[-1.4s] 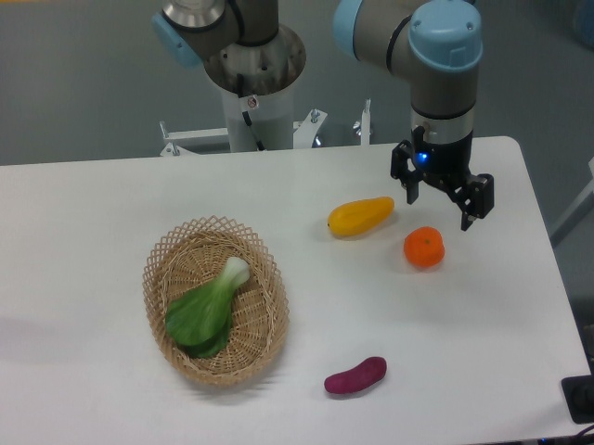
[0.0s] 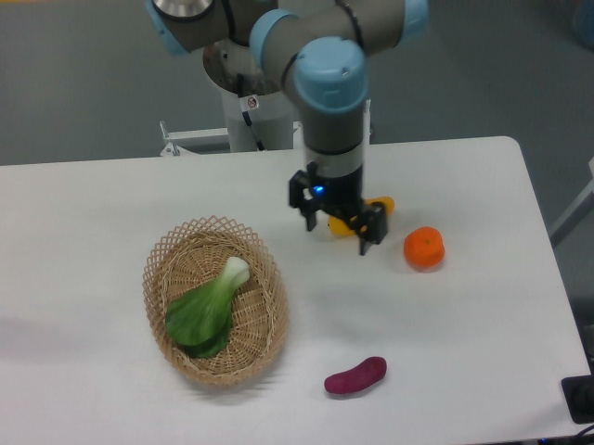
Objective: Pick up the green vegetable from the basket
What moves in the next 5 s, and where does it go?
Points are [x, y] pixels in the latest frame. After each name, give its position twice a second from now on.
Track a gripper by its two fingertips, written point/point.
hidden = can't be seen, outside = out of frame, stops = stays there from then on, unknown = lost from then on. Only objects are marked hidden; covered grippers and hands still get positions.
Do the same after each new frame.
green bok choy: [206, 311] [206, 311] [206, 311] [206, 311] [206, 311] [206, 313] [206, 316] [224, 317] [283, 313] [353, 291] [388, 275]
gripper: [364, 249]/[315, 227] [300, 275]/[254, 254] [255, 284]/[216, 257] [247, 285]/[210, 259] [250, 288]/[216, 265] [239, 284]/[229, 278] [239, 284]/[230, 278] [254, 283]/[245, 278] [313, 276]/[302, 270] [392, 256]/[380, 249] [427, 242]/[416, 235]

